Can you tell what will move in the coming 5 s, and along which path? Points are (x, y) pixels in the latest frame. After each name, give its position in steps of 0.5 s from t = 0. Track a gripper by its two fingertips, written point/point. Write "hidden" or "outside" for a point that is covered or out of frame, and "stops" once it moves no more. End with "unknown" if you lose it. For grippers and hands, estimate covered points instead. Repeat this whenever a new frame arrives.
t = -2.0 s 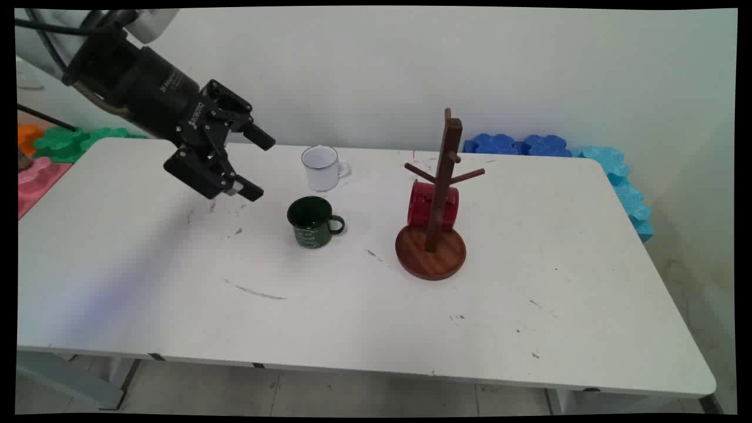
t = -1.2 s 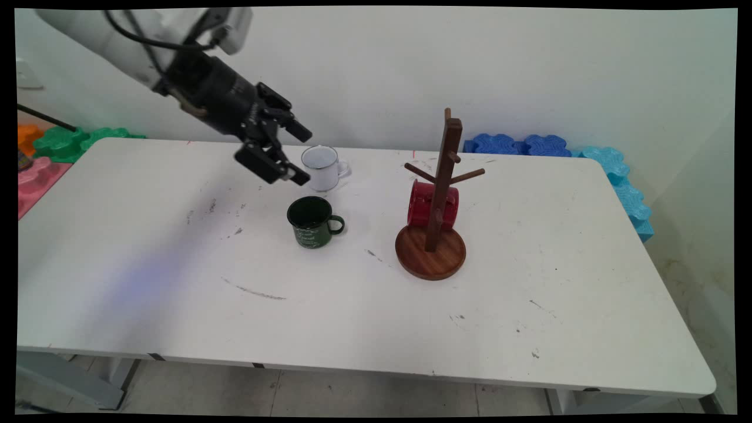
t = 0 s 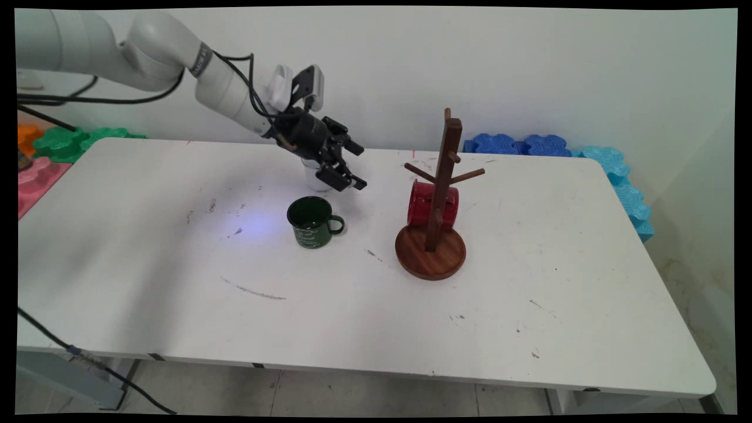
black two-finger gripper: (364, 186)/(361, 152) (372, 191)/(371, 157) (379, 195)/(378, 161) (387, 196)/(386, 163) (394, 197)/(394, 163) (401, 198)/(402, 162) (408, 200)/(410, 161) (414, 200)/(417, 161) (421, 199)/(424, 160) (427, 198)/(431, 160) (431, 188)/(434, 176)

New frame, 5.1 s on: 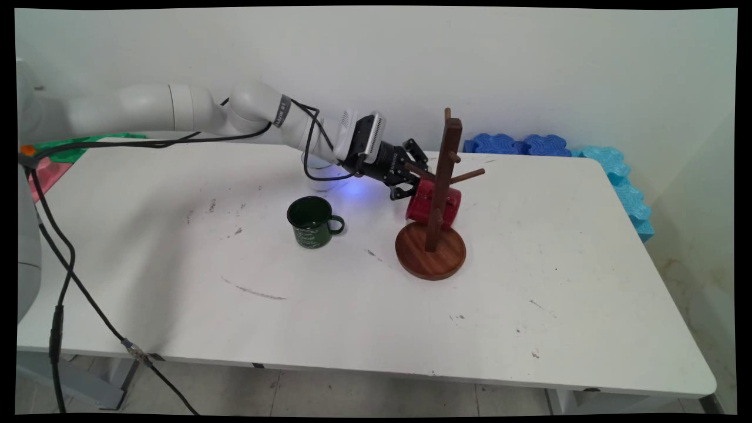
red mug: (434, 204) (436, 204) (437, 202) (438, 190) (435, 174) (429, 159) (420, 148) (404, 141) (387, 141) (370, 152) (356, 170)
black two-finger gripper: (432, 186)/(435, 180) (436, 186)/(438, 181) (437, 181)/(439, 176) (438, 170)/(440, 165) (436, 156)/(438, 151) (430, 142)/(433, 137) (419, 130)/(423, 125) (401, 125)/(406, 119) (383, 125)/(388, 118) (366, 135)/(371, 128) (352, 154)/(356, 147)

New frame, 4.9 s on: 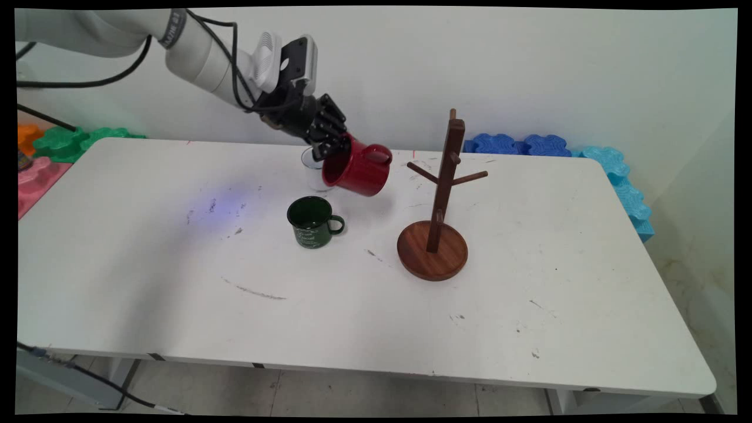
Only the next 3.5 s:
red mug: (357, 167) (350, 192) (342, 218) (336, 241) (333, 254) (332, 267) (336, 273) (340, 279)
black two-finger gripper: (353, 150)/(357, 143) (345, 177)/(350, 169) (338, 203)/(344, 195) (332, 228)/(338, 219) (331, 243)/(337, 234) (331, 258)/(336, 248) (335, 264)/(340, 254) (339, 270)/(343, 260)

